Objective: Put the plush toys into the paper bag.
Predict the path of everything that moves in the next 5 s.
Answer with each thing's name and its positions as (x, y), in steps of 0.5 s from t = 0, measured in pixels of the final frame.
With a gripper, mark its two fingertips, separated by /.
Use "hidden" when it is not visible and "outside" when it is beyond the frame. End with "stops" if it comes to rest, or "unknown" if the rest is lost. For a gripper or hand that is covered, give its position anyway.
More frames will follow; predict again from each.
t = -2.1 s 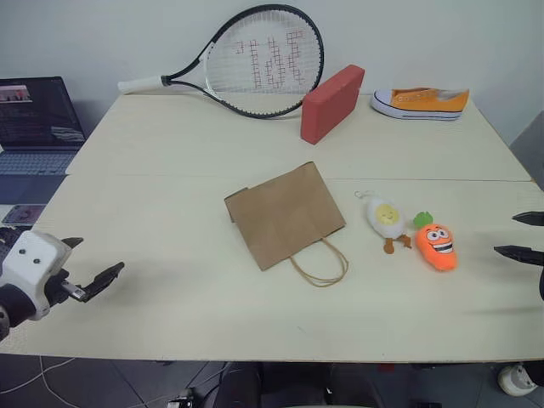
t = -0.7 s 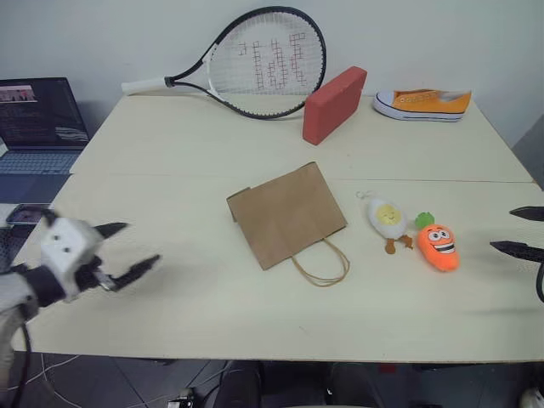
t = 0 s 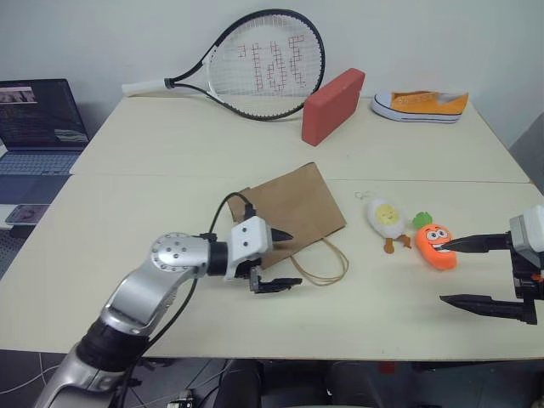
brown paper bag: (286, 216) (286, 216) (286, 216) (285, 210) (282, 202) (280, 199) (277, 197) (270, 200) (260, 207) (258, 207) (254, 205)
left gripper: (293, 237)/(303, 280) (331, 246)/(336, 286) (334, 255)/(336, 270) (324, 234)/(326, 239) (312, 198)/(314, 203) (299, 157)/(301, 162) (286, 117)/(287, 121) (294, 123)/(296, 126) (308, 152)/(309, 155) (308, 167)/(309, 171) (298, 155)/(300, 158)
right gripper: (439, 247)/(439, 298) (432, 250)/(428, 301) (417, 248)/(410, 297) (366, 240)/(361, 270) (308, 231)/(307, 234) (303, 227)/(301, 231) (297, 224)/(295, 227) (293, 213)/(290, 217) (284, 207)/(282, 212) (276, 214)/(273, 218) (267, 219)/(265, 223)

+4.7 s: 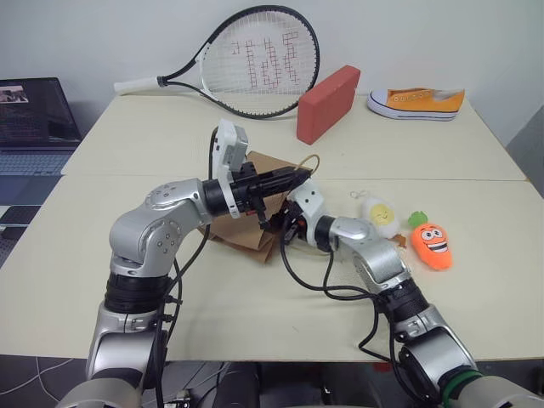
brown paper bag: (258, 207) (252, 204) (249, 201) (248, 199) (253, 200) (259, 205) stops
fried egg plush toy: (386, 220) (386, 220) (386, 220) (386, 220) (386, 220) (386, 220) (385, 218) (363, 223) (319, 229) (289, 223) (265, 218)
left gripper: (309, 171)/(311, 174) (291, 144)/(292, 147) (290, 133)/(291, 136) (292, 139)/(293, 143) (298, 171)/(299, 175) (302, 190)/(303, 195) (298, 189)/(299, 192) (294, 187)/(294, 191) (296, 187)/(297, 191) (302, 191)/(303, 195) (308, 195)/(309, 199)
right gripper: (269, 217)/(266, 221) (266, 220)/(264, 224) (267, 218)/(265, 221) (277, 210)/(272, 215) (323, 200)/(311, 215) (383, 207)/(361, 232) (390, 216)/(376, 228) (367, 217)/(360, 224) (326, 220)/(318, 229) (295, 216)/(289, 223) (272, 210)/(265, 220)

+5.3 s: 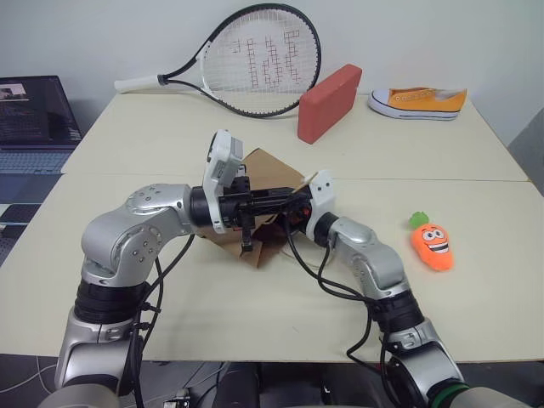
brown paper bag: (258, 207) (258, 209) (258, 209) (258, 209) (258, 208) (256, 205) (258, 205) (258, 202) (263, 200) (267, 198) (267, 196)
orange carrot plush toy: (435, 243) (435, 243) (435, 243) (432, 241) (393, 235) (300, 227) (271, 225) (254, 222) (257, 221) stops
left gripper: (309, 195)/(310, 199) (306, 193)/(307, 197) (304, 194)/(305, 198) (304, 193)/(305, 197) (302, 187)/(304, 190) (300, 173)/(302, 176) (307, 174)/(308, 178) (309, 175)/(310, 178) (305, 173)/(306, 176) (300, 167)/(302, 170) (301, 154)/(301, 158)
right gripper: (276, 204)/(261, 224) (332, 201)/(309, 228) (432, 231)/(409, 264) (441, 241)/(428, 258) (406, 239)/(402, 247) (316, 229)/(313, 239) (280, 222)/(277, 231) (258, 218)/(253, 226) (270, 211)/(258, 229) (295, 210)/(276, 237) (338, 230)/(319, 256)

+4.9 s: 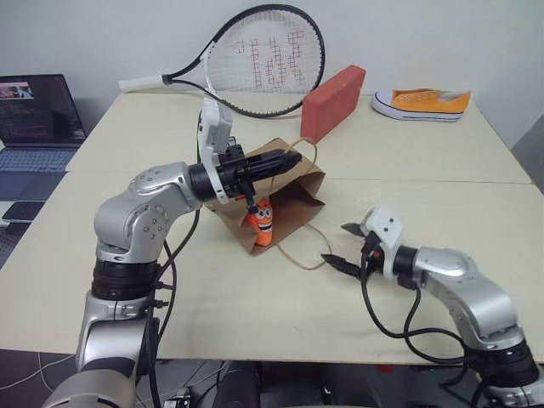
brown paper bag: (267, 196) (267, 196) (268, 191) (293, 192) (313, 196) (316, 196) stops
orange carrot plush toy: (259, 219) (259, 219) (256, 209) (279, 205) (294, 194) (297, 195) stops
left gripper: (301, 155)/(302, 158) (299, 153)/(300, 157) (287, 152)/(289, 156) (287, 109)/(289, 112) (292, 114)/(294, 117) (302, 120)/(303, 123) (261, 112)/(282, 134) (236, 179)/(253, 206) (249, 177)/(269, 200) (265, 184)/(282, 211) (266, 190)/(283, 219)
right gripper: (341, 226)/(320, 255) (329, 244)/(313, 258) (328, 224)/(326, 227) (374, 179)/(373, 183) (393, 152)/(392, 156) (386, 150)/(386, 153) (414, 152)/(397, 164) (398, 187)/(386, 225) (383, 193)/(376, 235) (380, 201)/(372, 244) (374, 204)/(366, 246)

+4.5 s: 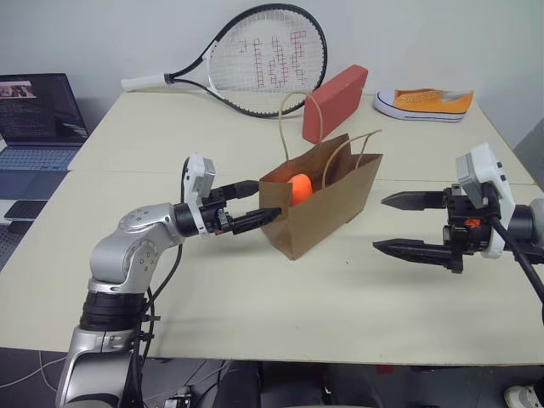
brown paper bag: (316, 196) (319, 197) (322, 198) (324, 199) (325, 200) (325, 201) (324, 200) (324, 200) (327, 199) (338, 214) (352, 236)
orange carrot plush toy: (297, 195) (300, 196) (303, 198) (305, 200) (307, 201) (309, 202) (310, 201) (310, 200) (315, 199) (322, 209) (333, 228)
left gripper: (265, 184)/(282, 211) (266, 190)/(283, 219) (268, 196)/(285, 228) (269, 201)/(286, 235) (272, 200)/(289, 233) (277, 200)/(292, 233) (283, 197)/(300, 227) (289, 194)/(309, 221) (295, 201)/(301, 209) (302, 211)/(303, 215) (307, 222)/(308, 226)
right gripper: (380, 201)/(372, 244) (374, 204)/(366, 246) (367, 207)/(359, 248) (360, 207)/(349, 247) (343, 213)/(332, 252) (332, 209)/(319, 247) (324, 204)/(309, 241) (315, 199)/(299, 235) (345, 192)/(330, 232) (392, 195)/(378, 240) (435, 202)/(420, 251)

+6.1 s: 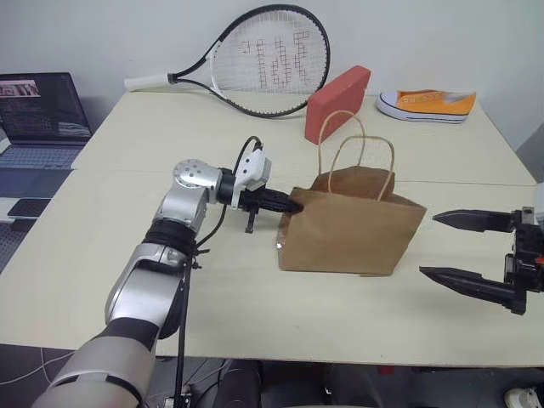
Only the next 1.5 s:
left gripper: (303, 206)/(303, 209) (286, 186)/(290, 218) (252, 198)/(258, 235) (184, 215)/(201, 252)
right gripper: (432, 218)/(419, 269) (431, 214)/(417, 264) (438, 198)/(425, 246) (479, 187)/(469, 230)

